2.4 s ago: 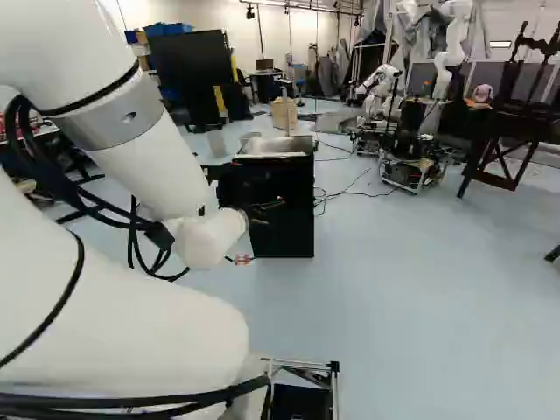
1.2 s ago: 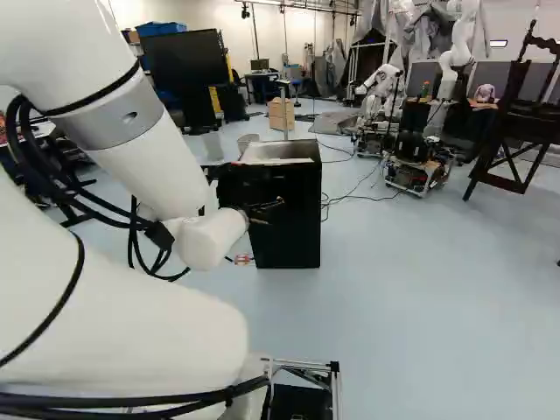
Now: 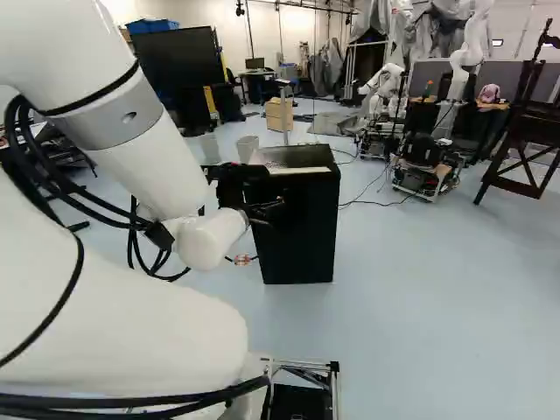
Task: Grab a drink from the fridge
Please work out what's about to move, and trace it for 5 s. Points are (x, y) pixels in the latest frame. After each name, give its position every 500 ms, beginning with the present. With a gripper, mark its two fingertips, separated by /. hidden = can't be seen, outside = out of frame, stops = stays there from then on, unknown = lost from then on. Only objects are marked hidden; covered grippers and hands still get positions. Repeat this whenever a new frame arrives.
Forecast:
black mini fridge door: (295, 229) (301, 234) (306, 238) stops
black gripper with orange fingertips: (238, 196)/(283, 199) (238, 196)/(283, 199) (238, 196)/(283, 199) (238, 196)/(282, 199) (235, 193)/(279, 198) (232, 189)/(275, 196) (229, 186)/(271, 196) (230, 185)/(268, 197) (230, 182)/(265, 196) (229, 181)/(260, 197) (229, 183)/(255, 202)

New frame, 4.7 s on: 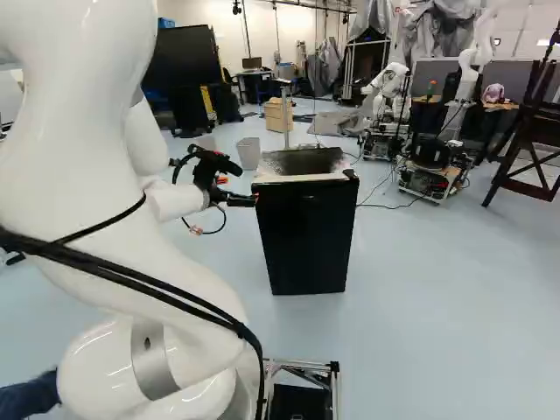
black gripper with orange fingertips: (227, 180)/(258, 198) (229, 186)/(254, 206) (229, 192)/(251, 212) (232, 192)/(252, 213) (238, 189)/(255, 211) (243, 186)/(259, 209) (247, 184)/(263, 206) (248, 184)/(263, 206) (250, 184)/(265, 205) stops

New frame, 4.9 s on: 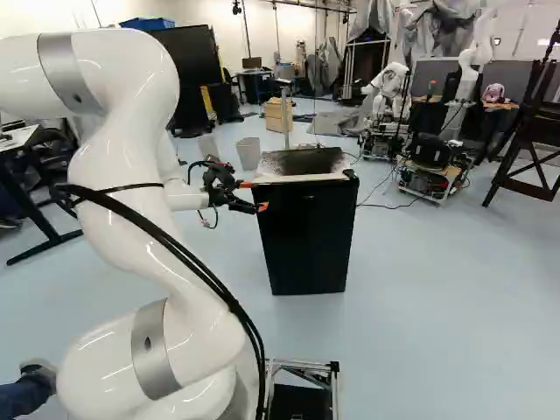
black gripper with orange fingertips: (254, 185)/(269, 204) (255, 186)/(270, 207) (255, 192)/(271, 211) (246, 193)/(263, 211) (237, 194)/(255, 212) (229, 193)/(248, 211) (231, 189)/(249, 206) (236, 185)/(253, 202) (244, 183)/(260, 202) (253, 183)/(268, 202) (257, 183)/(273, 203)

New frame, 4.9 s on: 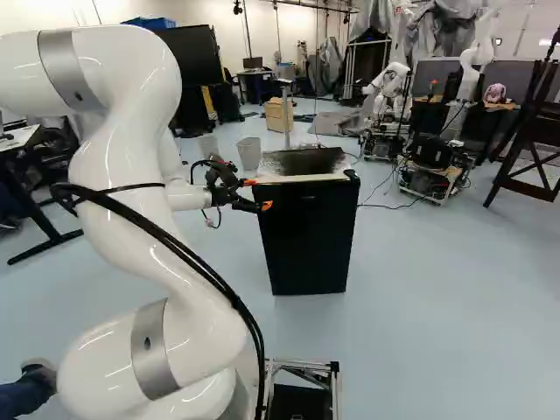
black mini fridge door: (306, 238) (307, 246) (308, 248) (308, 249) (308, 249) (308, 249) (308, 249) (308, 250) (309, 252) (312, 255) (315, 259)
black gripper with orange fingertips: (257, 182)/(273, 202) (257, 188)/(272, 207) (252, 195)/(270, 214) (248, 201)/(269, 220) (248, 201)/(269, 220) (249, 202)/(270, 220) (255, 203)/(273, 222) (261, 204)/(279, 226) (266, 206)/(284, 230) (270, 214)/(288, 237) (278, 221)/(297, 246)

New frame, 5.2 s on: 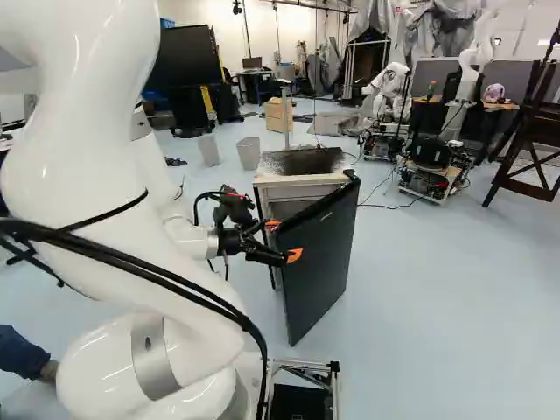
black mini fridge door: (317, 261) (323, 265) (330, 269) (339, 272) (350, 274) (360, 275) (368, 275) (376, 274) (381, 272) stops
black gripper with orange fingertips: (283, 224)/(303, 250) (297, 231)/(317, 262) (316, 238)/(331, 275) (335, 245)/(348, 289) (356, 249)/(364, 295) (374, 250)/(378, 296) (392, 250)/(393, 296) (410, 251)/(407, 296) (422, 253)/(417, 298) (403, 246)/(407, 288) (377, 237)/(393, 274)

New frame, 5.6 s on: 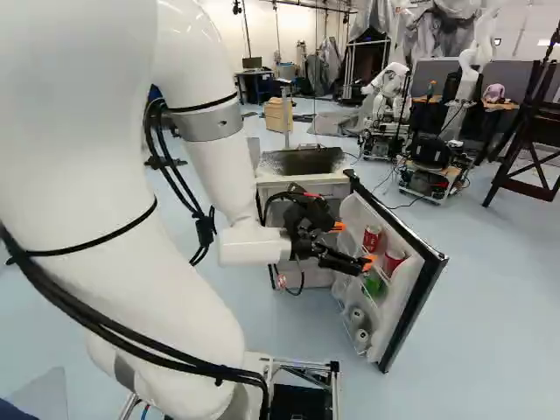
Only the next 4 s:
black gripper with orange fingertips: (346, 227)/(375, 258) (316, 218)/(349, 239) (292, 213)/(330, 226) (280, 213)/(320, 223) (267, 213)/(311, 220) (261, 212)/(306, 218) (272, 212)/(313, 218) (292, 212)/(327, 221) (311, 212)/(341, 227)

